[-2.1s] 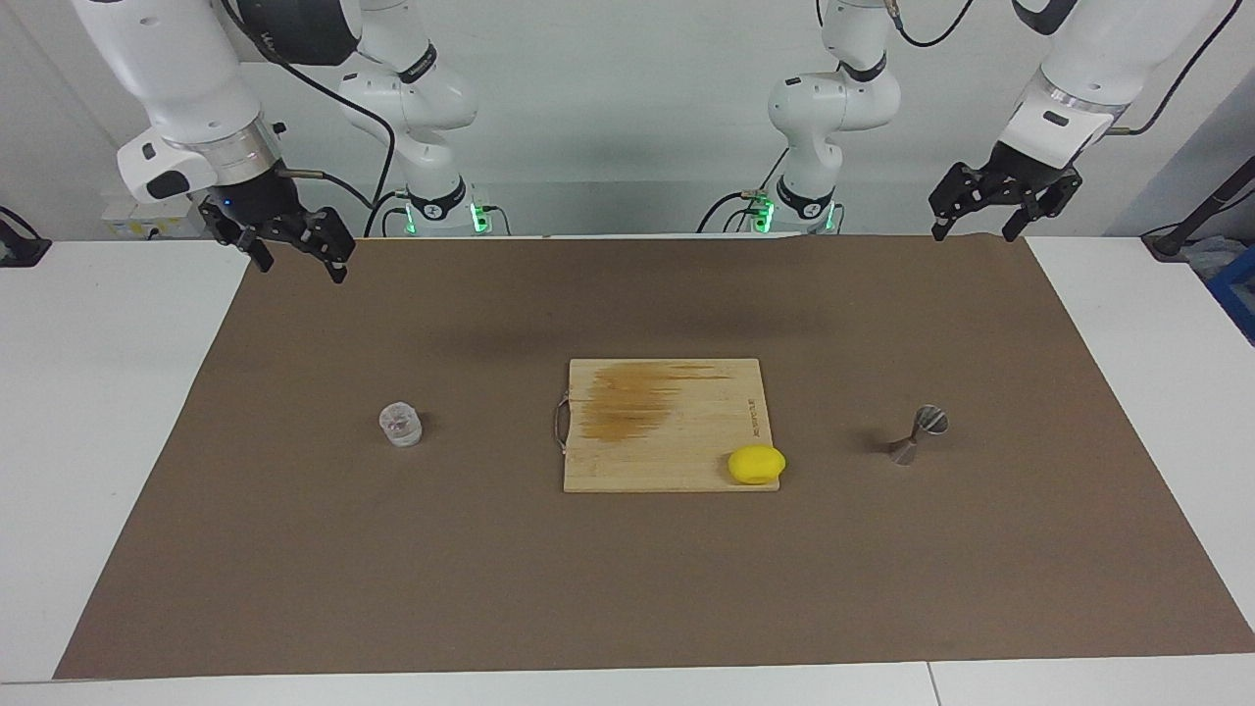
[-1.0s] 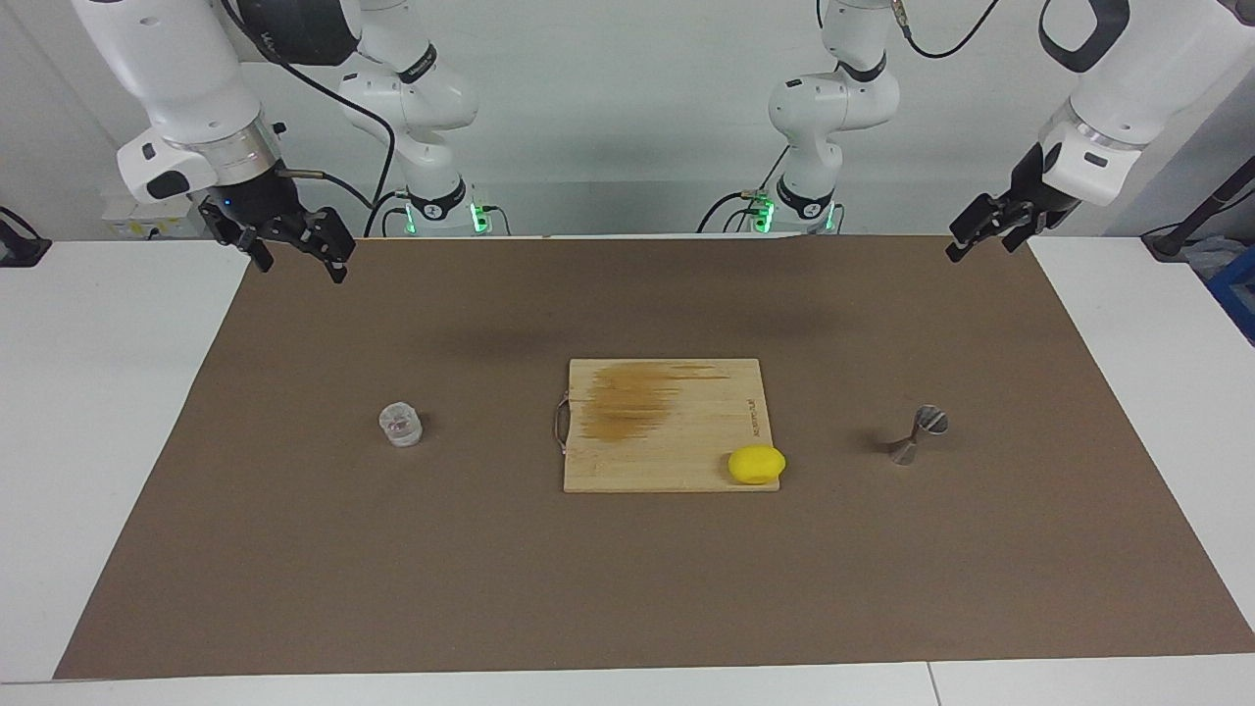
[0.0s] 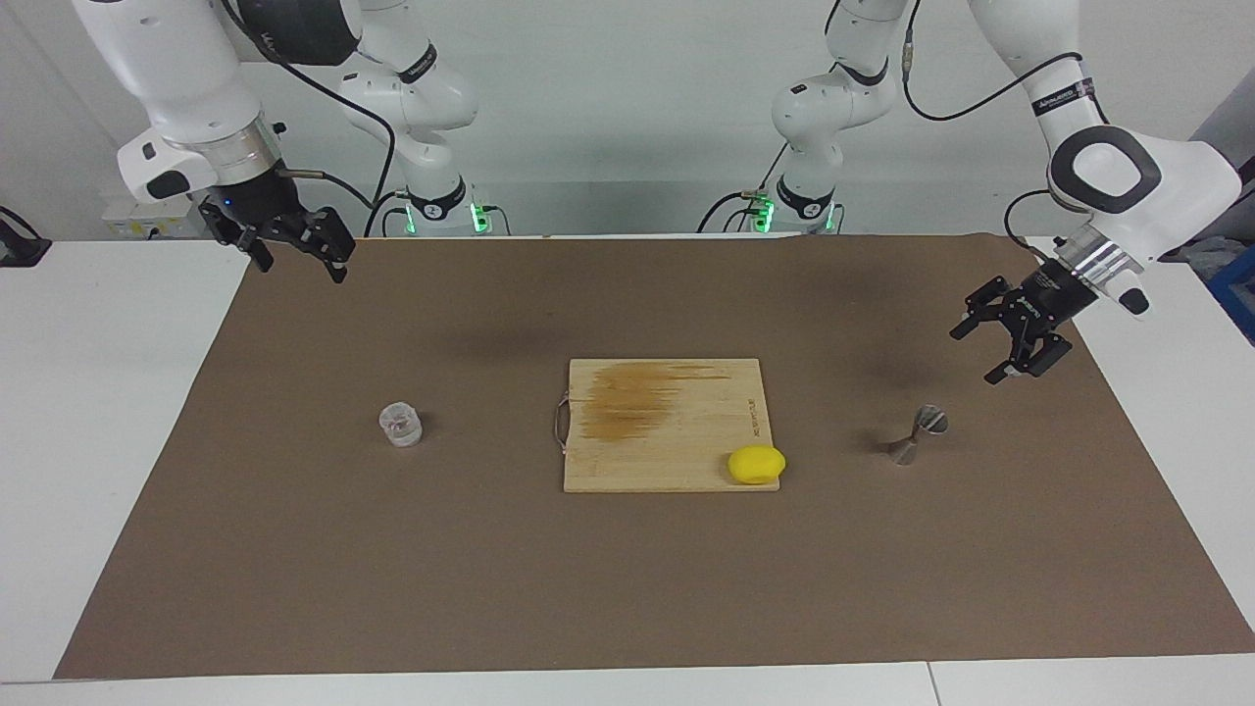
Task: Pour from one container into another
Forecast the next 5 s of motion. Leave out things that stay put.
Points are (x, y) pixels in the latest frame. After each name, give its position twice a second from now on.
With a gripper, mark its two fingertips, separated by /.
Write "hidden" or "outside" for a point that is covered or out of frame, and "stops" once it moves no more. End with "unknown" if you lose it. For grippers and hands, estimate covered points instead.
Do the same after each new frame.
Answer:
robot's left gripper: (991, 380)/(957, 339) (1004, 390)/(947, 357) (985, 395)/(929, 367) (960, 409)/(904, 383) (955, 415)/(898, 391) (967, 425)/(910, 403) (969, 430)/(913, 409) (962, 435)/(908, 417) (963, 436)/(914, 420) (960, 437)/(916, 422) (953, 437)/(919, 425)

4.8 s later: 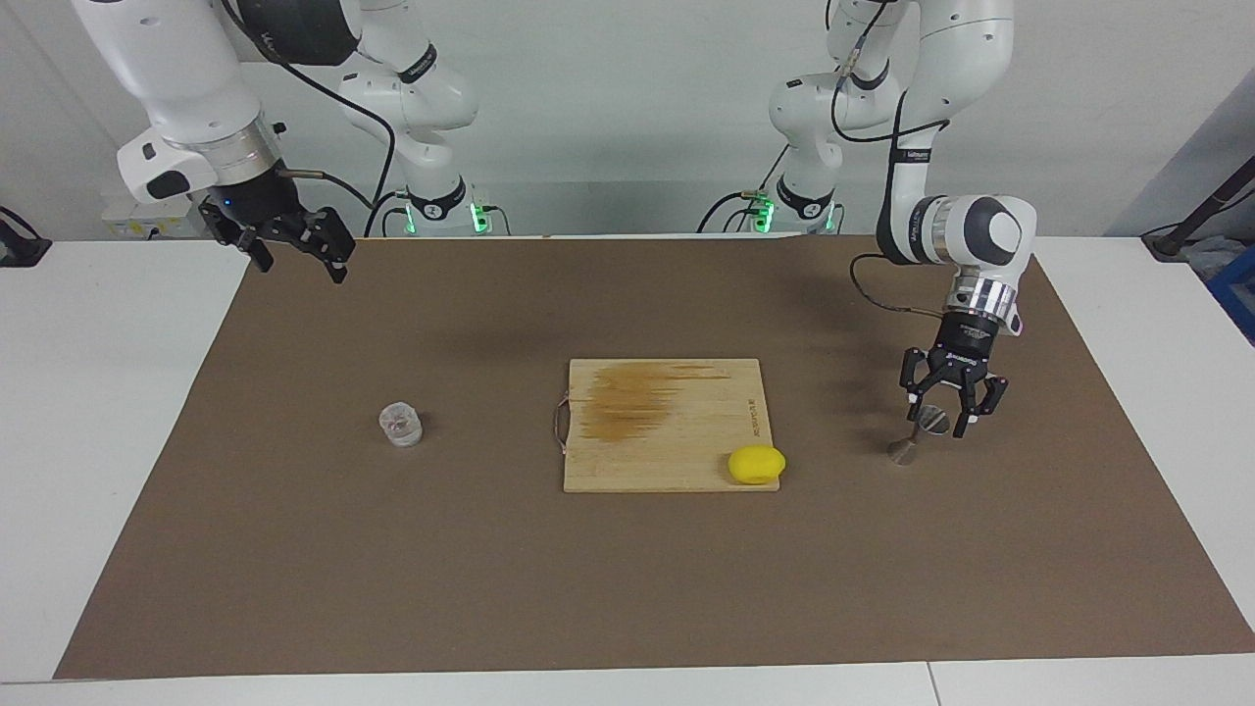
metal jigger: (918, 433) (919, 435) (915, 437) (885, 434) (814, 426) (727, 412) (668, 412) (633, 417) (615, 418) stops
robot's left gripper: (957, 437)/(918, 423) (952, 437)/(919, 426) (955, 438)/(921, 426) (910, 435)/(875, 419) (831, 424)/(799, 403) (741, 413)/(712, 392) (682, 416)/(655, 394) (643, 425)/(619, 403) (619, 425)/(596, 402) stops
robot's right gripper: (270, 266)/(339, 277) (270, 266)/(339, 277) (271, 265)/(339, 276) (275, 261)/(343, 272) (300, 260)/(350, 283) (322, 304)/(340, 343) (319, 354)/(319, 402) (345, 390)/(340, 438) (353, 403)/(347, 449) (374, 407)/(368, 455) (388, 409)/(382, 457)

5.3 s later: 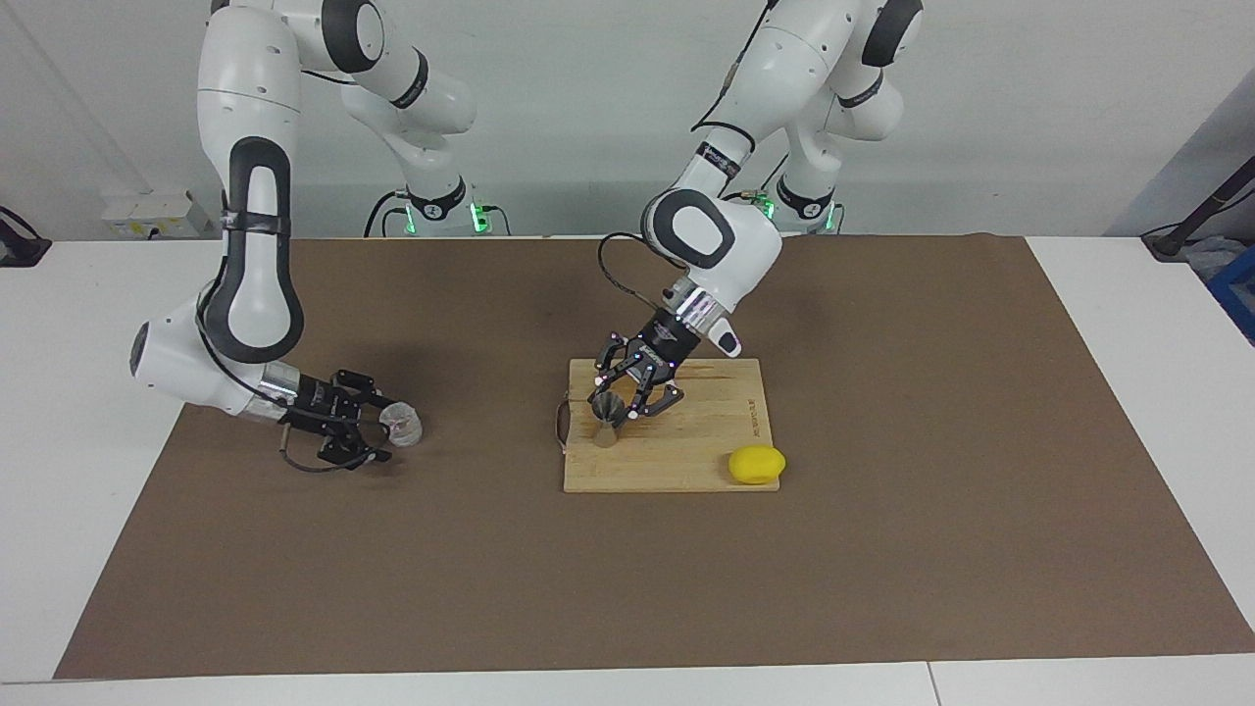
small clear glass cup: (400, 424) (400, 424) (400, 424) (400, 424) (400, 424) (406, 423) (458, 419) (534, 414) (584, 401) (575, 403) (563, 406)
robot's left gripper: (616, 429)/(593, 407) (617, 429)/(592, 405) (629, 429)/(588, 391) (622, 408)/(579, 373) (687, 425)/(635, 392) (729, 448)/(684, 408) (757, 449)/(740, 413) (831, 451)/(837, 418) (897, 437)/(932, 418) (919, 381)/(977, 371) (938, 292)/(998, 283)
robot's right gripper: (393, 409)/(389, 456) (398, 407)/(395, 453) (403, 405)/(402, 451) (404, 405)/(403, 451) (410, 410)/(409, 447) (409, 421)/(408, 446) (469, 418)/(465, 447) (536, 414)/(532, 443) (574, 402)/(576, 429) (570, 402)/(576, 427) (563, 401)/(572, 425)

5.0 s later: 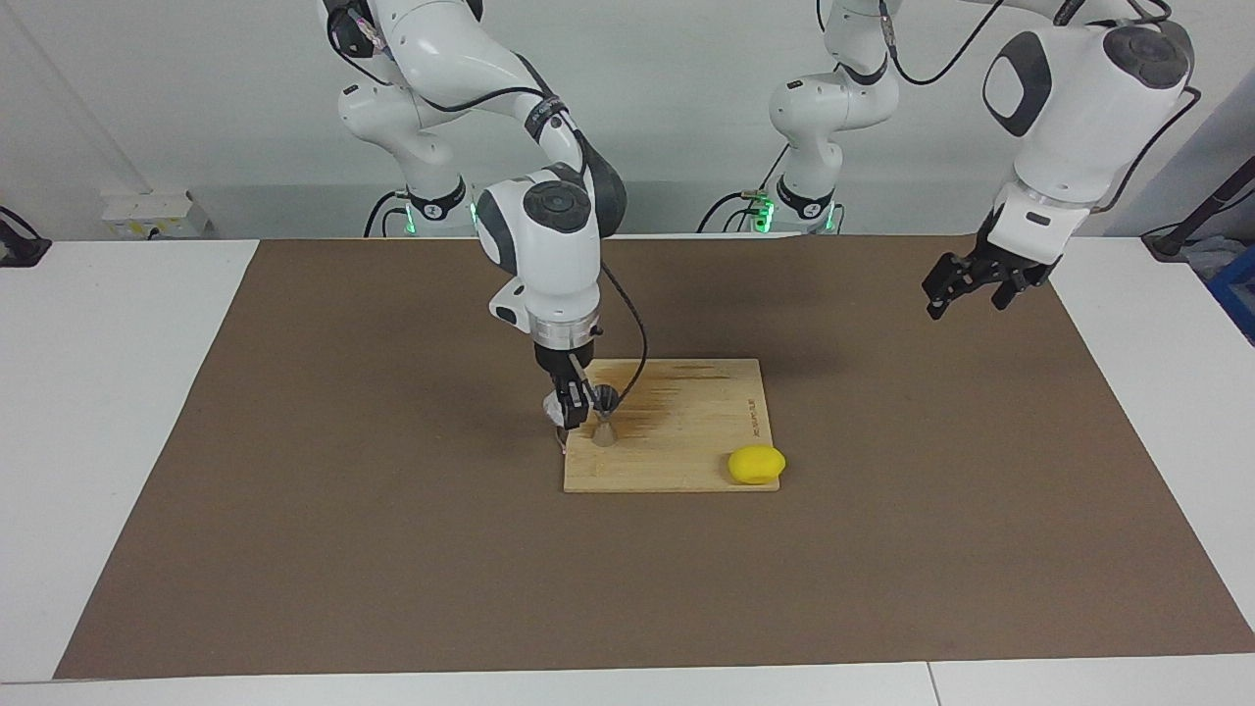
small clear glass cup: (563, 406) (559, 406) (561, 404) (560, 404) (562, 402) (562, 399) (552, 397) (497, 407) (435, 416) (385, 422) (386, 424)
robot's left gripper: (938, 292)/(998, 284) (945, 262)/(1006, 257) (936, 245)/(998, 242) (911, 237)/(973, 236) stops
robot's right gripper: (563, 401)/(572, 425) (558, 402)/(568, 426) (559, 401)/(570, 425) (557, 402)/(569, 426) (557, 400)/(570, 423) (567, 394)/(577, 418) (549, 394)/(558, 419) (497, 410)/(501, 437) (426, 416)/(426, 441) (395, 421)/(394, 444) (396, 412)/(396, 448)

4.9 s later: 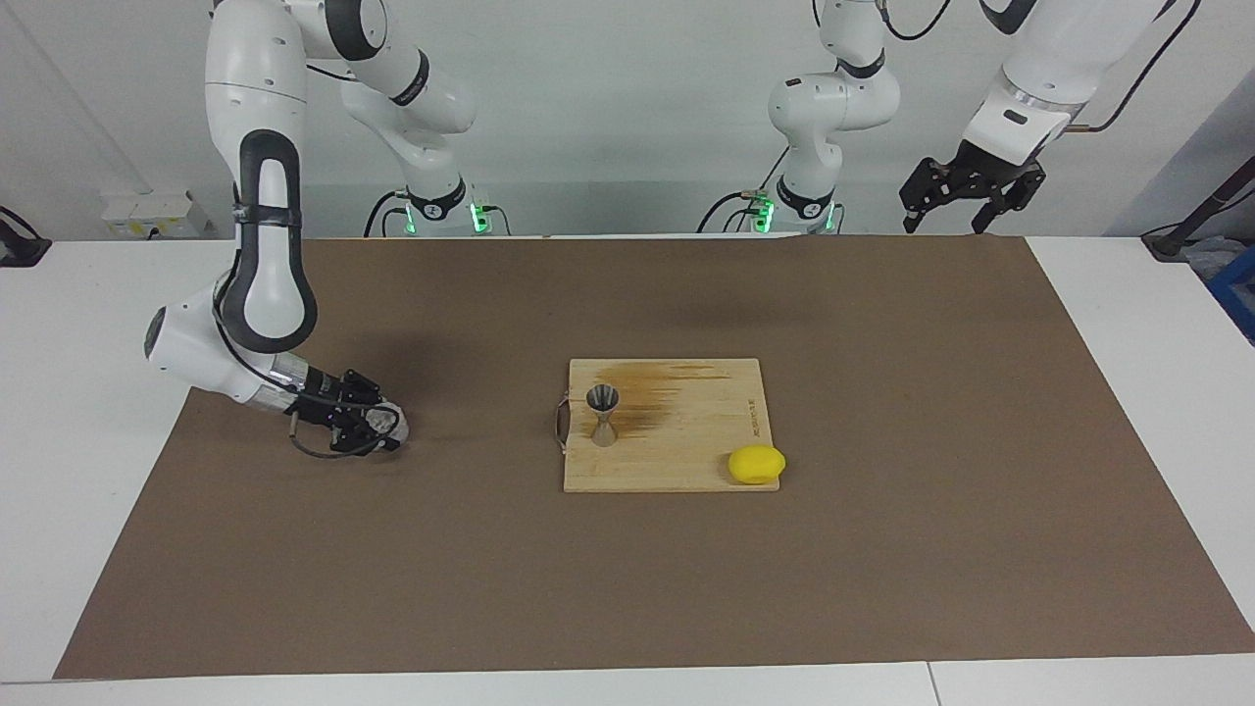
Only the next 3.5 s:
robot's right gripper: (397, 415)/(397, 446) (375, 407)/(372, 449) (334, 392)/(355, 426) (374, 386)/(425, 401) (314, 311)/(375, 326) (260, 269)/(328, 285) (274, 262)/(342, 277) (281, 264)/(349, 275)

